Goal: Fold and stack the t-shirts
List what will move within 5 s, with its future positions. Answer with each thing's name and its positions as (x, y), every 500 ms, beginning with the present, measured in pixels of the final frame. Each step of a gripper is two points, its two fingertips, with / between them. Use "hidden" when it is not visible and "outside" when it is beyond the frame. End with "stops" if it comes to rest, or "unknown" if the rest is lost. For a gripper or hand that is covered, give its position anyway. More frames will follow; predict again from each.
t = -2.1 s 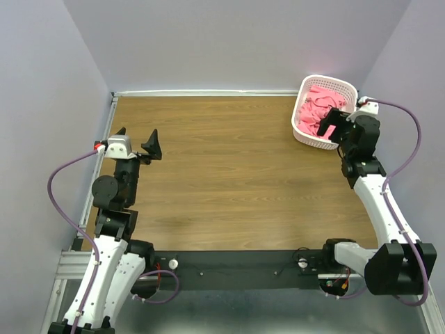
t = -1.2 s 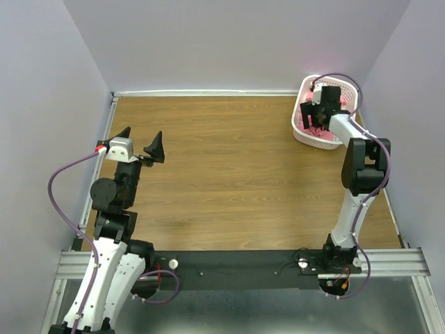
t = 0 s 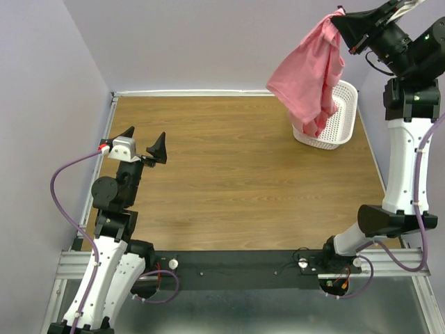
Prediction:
pink t-shirt: (310, 78) (263, 122) (233, 143) (217, 182) stops
white perforated basket: (325, 112) (325, 112) (325, 112) (325, 112) (325, 112) (327, 113) (341, 117) (349, 122) stops
robot's left gripper: (135, 126)/(163, 131) (135, 126)/(163, 131) (135, 126)/(163, 131) (135, 126)/(163, 132) (137, 126)/(165, 133) (138, 126)/(167, 133) (140, 126)/(168, 134) (144, 126)/(172, 134) (186, 146)/(203, 150) (185, 173)/(201, 168) (194, 177)/(207, 176)
robot's right gripper: (333, 17)/(333, 17) (278, 45)/(278, 45) (235, 96)/(235, 96) (221, 142)/(233, 123) (287, 112)/(306, 112) (293, 117)/(302, 117) (315, 130)/(317, 130) (315, 138)/(334, 133) (269, 145)/(281, 126) (253, 175)/(259, 161) (249, 174)/(258, 167)

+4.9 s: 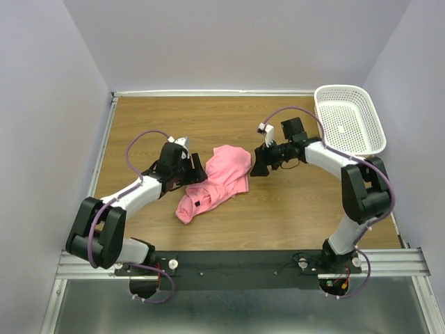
pink t-shirt: (217, 182) (217, 182) (217, 182) (217, 182) (217, 182) (217, 181) (211, 169) (210, 169) (209, 171) (208, 171) (207, 156)
robot's left gripper: (193, 178)/(207, 176) (199, 164)/(213, 164) (208, 160)/(218, 160) (207, 163)/(217, 163) (202, 159)/(215, 159) (214, 164)/(214, 164) (208, 120)/(208, 120) (194, 128)/(194, 128) (186, 134)/(186, 134) (183, 134)/(183, 134) (179, 129)/(179, 129)
robot's right gripper: (251, 174)/(259, 166) (249, 175)/(258, 168) (251, 172)/(259, 164) (251, 171)/(259, 164) (251, 172)/(259, 164) (252, 172)/(259, 164) (253, 171)/(260, 162) (245, 150)/(252, 142) (234, 157)/(242, 151) (234, 155)/(241, 150) (240, 151)/(240, 151)

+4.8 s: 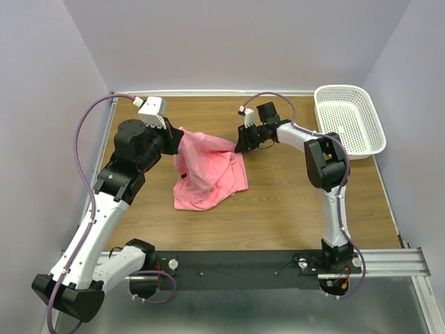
pink t-shirt: (207, 170) (206, 138) (216, 127) (244, 165) (241, 210) (241, 219) (241, 219) (241, 219) (241, 219) (241, 218) (244, 216)
robot's left gripper: (182, 131)/(182, 131) (163, 109)/(163, 109) (120, 93)/(120, 93) (133, 110)/(133, 110) (190, 165)/(192, 164) (164, 127)/(180, 121) (173, 149)/(184, 143) stops
robot's right gripper: (235, 152)/(238, 150) (254, 111)/(254, 111) (317, 50)/(317, 50) (330, 76)/(330, 76) (273, 146)/(273, 146) (268, 136)/(281, 124) (260, 157)/(268, 149) (265, 190)/(271, 182) (270, 186)/(271, 185) (284, 153)/(284, 153) (294, 135)/(310, 125)

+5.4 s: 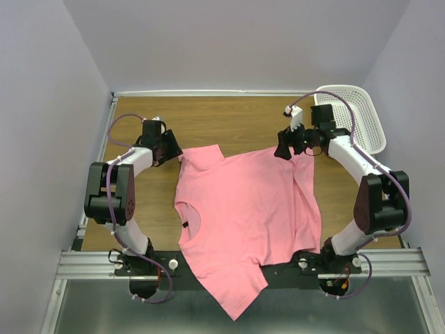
pink t-shirt: (244, 216) (244, 216) (244, 216) (237, 211) (229, 207) (229, 207) (226, 198) (229, 175) stops
robot's left gripper: (171, 156)/(181, 152) (176, 150)/(180, 149) (178, 151)/(178, 151) (160, 146)/(160, 146) (156, 141)/(156, 141) (157, 141)/(157, 141) (157, 132)/(157, 132) (164, 109)/(164, 109) (170, 103)/(170, 103) (166, 97)/(166, 97) (167, 117)/(167, 117)
robot's right gripper: (275, 154)/(286, 145) (274, 156)/(284, 147) (276, 155)/(288, 146) (290, 150)/(303, 144) (281, 138)/(294, 134) (276, 137)/(283, 135) (280, 131)/(280, 131) (291, 111)/(291, 111) (287, 112)/(287, 112) (290, 103)/(290, 103) (293, 117)/(293, 117)

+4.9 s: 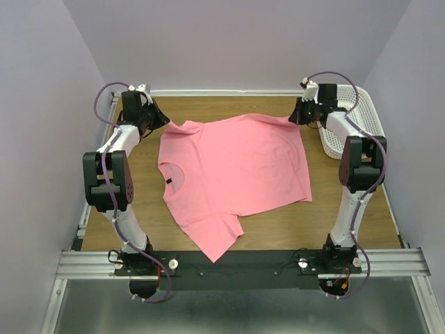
pink t-shirt: (229, 174) (229, 175) (229, 176) (230, 177) (231, 178) (231, 179) (231, 181) stops
robot's left gripper: (168, 119)/(168, 119) (162, 114)/(162, 114) (162, 122)/(162, 122) (162, 128)/(162, 128) (162, 133)/(162, 133) (163, 137)/(163, 137) (165, 145)/(165, 145) (168, 154)/(168, 154) (168, 157)/(168, 157) (164, 165)/(172, 163) (171, 143)/(182, 142)
robot's right gripper: (289, 119)/(289, 119) (300, 115)/(300, 115) (300, 115)/(300, 115) (300, 115)/(300, 115) (300, 116)/(300, 116) (300, 118)/(300, 118) (299, 128)/(299, 128) (304, 132)/(311, 128) (290, 137)/(296, 133) (287, 139)/(292, 135) (277, 143)/(282, 139)

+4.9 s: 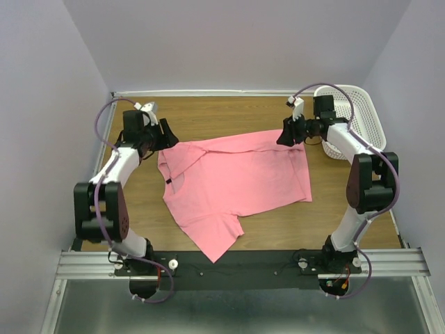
robot's left gripper: (167, 142)/(178, 140) (187, 149)/(198, 149) (185, 153)/(194, 154) (190, 155)/(191, 156) (196, 159)/(196, 159) (198, 167)/(210, 170) (153, 161)/(166, 155) (158, 147)/(166, 141) (163, 149)/(169, 144) (166, 146)/(166, 146) (158, 144)/(158, 144)
robot's right gripper: (277, 142)/(283, 138) (277, 146)/(282, 142) (277, 146)/(282, 142) (277, 147)/(282, 143) (277, 147)/(282, 143) (277, 148)/(282, 144) (275, 183)/(277, 172) (273, 171)/(279, 162) (273, 171)/(279, 163) (274, 171)/(280, 163) (276, 170)/(283, 162)

